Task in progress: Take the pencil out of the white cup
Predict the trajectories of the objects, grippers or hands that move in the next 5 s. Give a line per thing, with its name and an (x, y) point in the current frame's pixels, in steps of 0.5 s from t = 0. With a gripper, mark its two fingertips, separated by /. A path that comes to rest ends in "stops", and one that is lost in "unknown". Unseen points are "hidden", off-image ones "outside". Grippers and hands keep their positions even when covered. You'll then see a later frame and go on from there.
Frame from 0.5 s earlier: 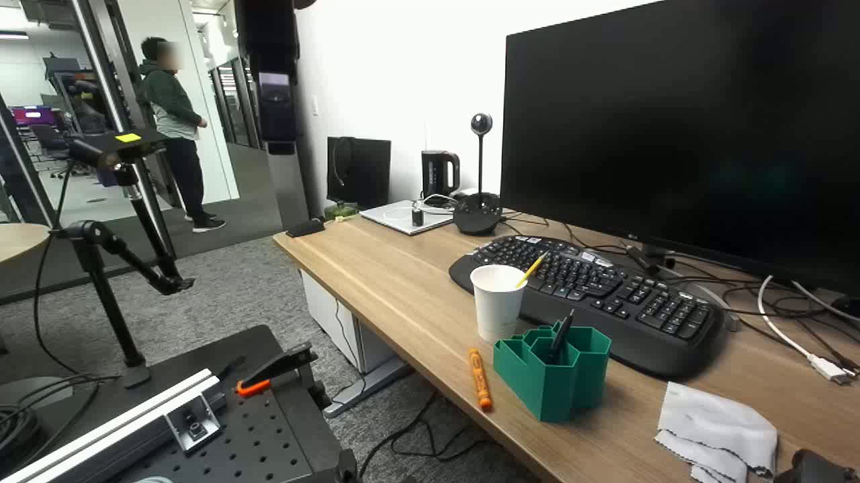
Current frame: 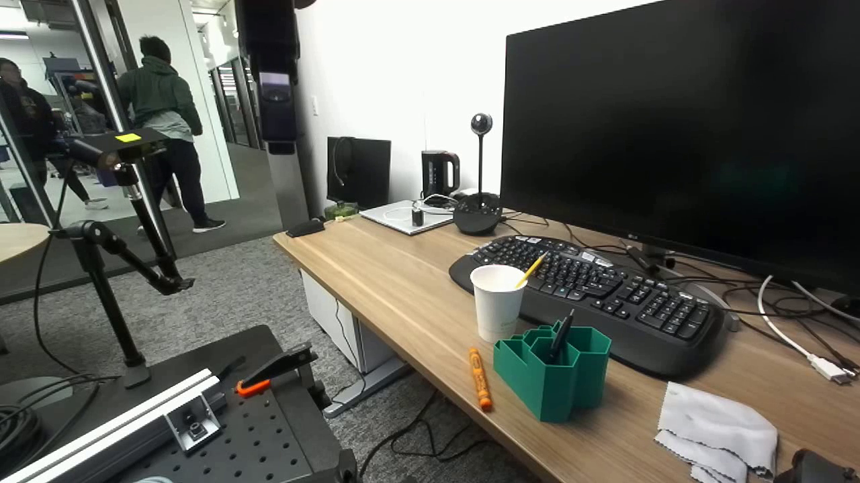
yellow pencil: (516, 287) (516, 287) (516, 287) (516, 287) (516, 287) (516, 287) (515, 288) (512, 290) (493, 259) (461, 213) (417, 249)
white paper cup: (499, 302) (499, 302) (499, 302) (499, 302) (499, 302) (499, 302) (499, 302) (499, 302) (487, 303) (466, 303) (465, 303)
gripper: (281, 140)/(283, 154) (283, 142)/(285, 155) (372, 156)/(356, 150) (474, 196)/(453, 177) (523, 231)/(503, 213) (533, 262)/(517, 242) (543, 275)/(530, 259) (540, 272)/(537, 268) (526, 236)/(524, 235) (486, 175)/(484, 174) (439, 213)/(437, 212)

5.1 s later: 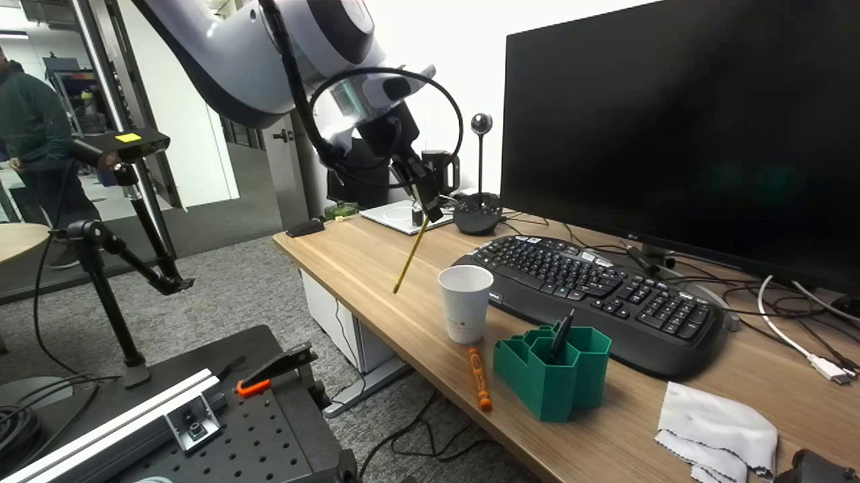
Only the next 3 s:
yellow pencil: (411, 255) (412, 269) (414, 283) (421, 294) (429, 304) (431, 318) (430, 326)
gripper: (437, 219)/(435, 217) (439, 232)/(436, 232) (426, 243)/(422, 242) (432, 246)/(428, 246) (437, 257)/(433, 256) (438, 278)/(415, 273) (438, 292)/(405, 277)

